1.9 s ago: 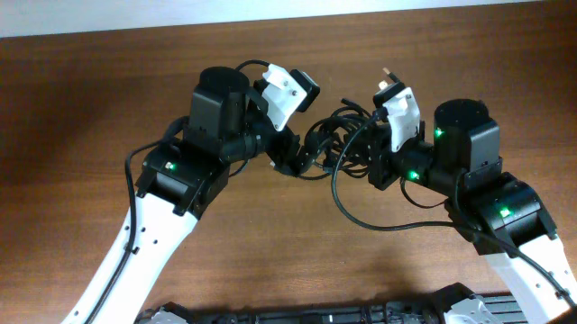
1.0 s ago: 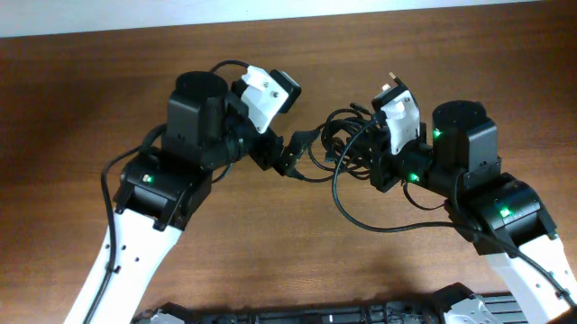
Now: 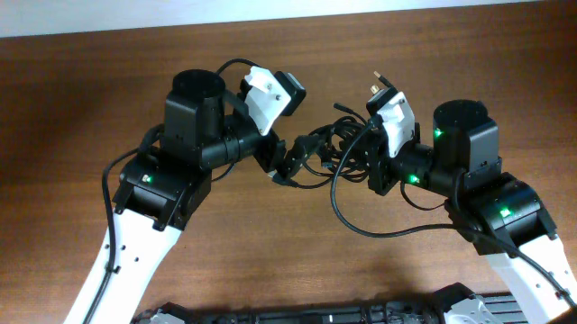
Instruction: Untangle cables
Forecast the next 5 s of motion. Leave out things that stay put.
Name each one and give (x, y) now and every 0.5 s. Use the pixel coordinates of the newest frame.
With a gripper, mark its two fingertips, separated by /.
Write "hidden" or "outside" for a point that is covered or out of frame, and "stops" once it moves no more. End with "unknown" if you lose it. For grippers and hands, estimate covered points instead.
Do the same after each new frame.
tangled black cable bundle: (347, 147) (344, 148) (341, 148) (339, 146) (338, 144) (323, 126) (310, 105) (310, 90) (320, 77) (324, 75) (334, 80)
robot's left gripper: (293, 95)/(328, 138) (302, 98)/(335, 143) (300, 94)/(334, 138) (317, 109)/(337, 136) (332, 127)/(333, 128) (315, 112)/(316, 113) (298, 94)/(299, 95) (290, 74)/(291, 74) (297, 62)/(297, 63) (305, 62)/(305, 62) (322, 72)/(323, 73)
robot's right gripper: (344, 142)/(344, 142) (343, 142)/(343, 142) (340, 142)/(340, 142) (337, 142)/(337, 142) (333, 145)/(341, 135) (341, 145)/(376, 124) (358, 134)/(400, 125) (358, 122)/(399, 117) (344, 112)/(383, 98) (343, 96)/(379, 80) (370, 78)/(413, 73)

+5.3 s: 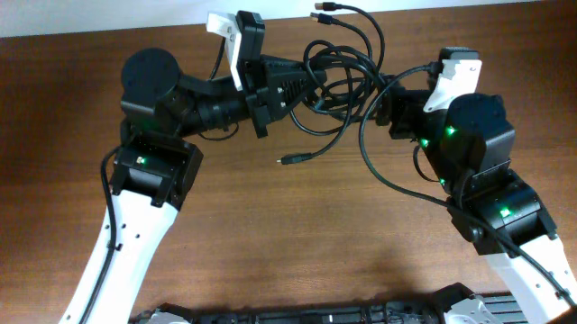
tangled black cable bundle: (340, 83) (340, 78) (334, 85) (337, 92) (344, 100) (344, 107) (330, 105) (334, 130) (346, 154) (347, 154) (345, 149)
robot's left gripper: (324, 74)/(324, 75) (316, 63)/(316, 64) (314, 69)/(315, 70) (308, 63)/(309, 64) (327, 82)/(327, 83) (323, 87)/(323, 88) (313, 89)/(314, 90) (318, 116)/(318, 118) (332, 142)/(332, 144) (333, 134)/(333, 136) (331, 126)/(331, 128)
robot's right gripper: (386, 77)/(431, 77) (421, 74)/(470, 83) (408, 91)/(467, 95) (374, 126)/(427, 106) (379, 119)/(433, 106) (404, 121)/(462, 118) (378, 126)/(432, 110) (380, 125)/(435, 101) (357, 138)/(405, 103) stops

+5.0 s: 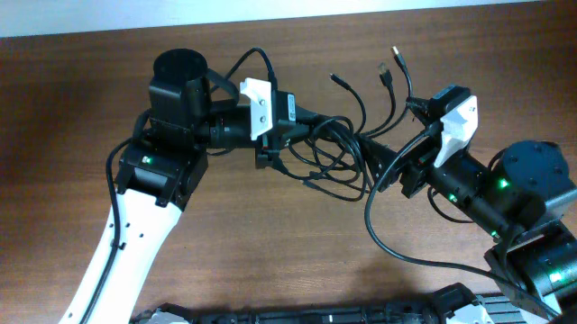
tangled black cable bundle: (345, 149) (350, 164) (352, 166) (349, 163) (335, 142) (320, 118) (331, 115) (354, 131) (367, 147) (380, 133) (386, 121)
robot's left gripper: (331, 126)/(331, 128) (342, 142)/(342, 144) (342, 140)/(342, 141) (341, 149)/(341, 150) (330, 125)/(330, 127) (304, 97)/(305, 98) (315, 93)/(316, 93) (342, 111)/(343, 112) (363, 131)/(364, 133) (351, 98)/(370, 157) (318, 88)/(357, 126)
robot's right gripper: (357, 137)/(403, 102) (354, 136)/(400, 102) (356, 134)/(402, 101) (387, 114)/(444, 100) (401, 110)/(461, 101) (380, 127)/(434, 111) (358, 143)/(405, 117) (351, 147)/(395, 117) (365, 139)/(381, 127) (382, 127)/(383, 127) (392, 107)/(392, 107)

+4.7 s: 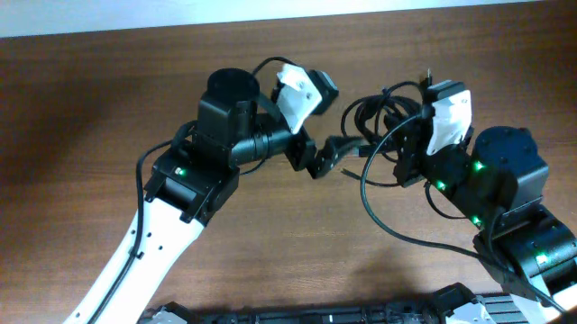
tangled black cable bundle: (388, 124) (384, 119) (375, 118) (371, 122) (363, 125) (348, 126) (343, 143) (349, 162) (353, 161) (346, 152) (334, 144)
robot's left gripper: (328, 93)/(361, 138) (325, 84)/(362, 125) (328, 85)/(364, 127) (353, 113)/(354, 114) (336, 104)/(336, 105) (325, 107)/(325, 108) (310, 113)/(310, 113) (338, 140)/(338, 142) (339, 117)/(340, 167) (304, 74)/(333, 131) (305, 83)/(333, 140)
robot's right gripper: (390, 116)/(390, 115) (391, 106)/(391, 106) (377, 109)/(377, 109) (363, 111)/(366, 109) (366, 116)/(383, 108) (362, 141)/(381, 126) (350, 157)/(386, 119) (347, 164)/(375, 124) (352, 148)/(352, 147) (364, 123)/(364, 123) (346, 128)/(346, 127)

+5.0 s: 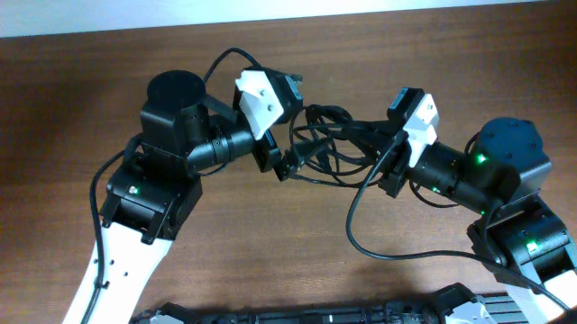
tangled black cable bundle: (334, 144) (328, 131) (323, 118) (317, 105) (334, 97) (344, 93) (331, 89) (323, 87) stops
robot's left gripper: (305, 83)/(333, 140) (324, 117)/(328, 128) (321, 115)/(321, 115) (291, 79)/(291, 79) (318, 78)/(318, 78) (321, 76)/(321, 76) (308, 77)/(308, 77) (296, 66)/(296, 66) (319, 80)/(319, 80) (294, 76)/(294, 76) (280, 73)/(280, 73)
robot's right gripper: (346, 128)/(346, 127) (338, 137)/(338, 137) (325, 167)/(350, 112) (335, 140)/(373, 107) (345, 129)/(389, 110) (365, 121)/(415, 110) (360, 124)/(408, 112) (338, 141)/(379, 112) (349, 119)/(395, 107) (357, 126)/(405, 119) (359, 125)/(407, 118)

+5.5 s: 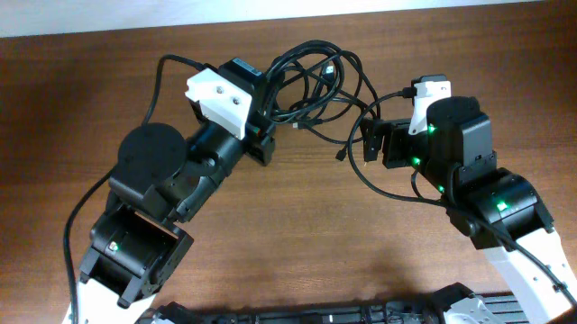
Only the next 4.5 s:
tangled black cable bundle: (321, 91) (303, 88) (301, 78) (313, 67) (325, 72) (336, 80) (342, 85) (341, 85) (333, 78) (305, 65)
robot's left gripper: (278, 72)/(278, 72) (262, 67)/(262, 67) (266, 59)/(266, 59) (271, 43)/(271, 43) (288, 55)/(288, 55) (302, 68)/(302, 68) (309, 76)/(309, 76) (306, 68)/(306, 68) (293, 56)/(293, 56) (259, 44)/(259, 44)
robot's right gripper: (365, 122)/(414, 117) (337, 136)/(379, 110) (329, 139)/(366, 108) (342, 132)/(386, 114) (335, 129)/(376, 108) (337, 119)/(380, 99) (343, 113)/(388, 99) (354, 127)/(402, 118) (356, 127)/(404, 118) (358, 125)/(407, 117)

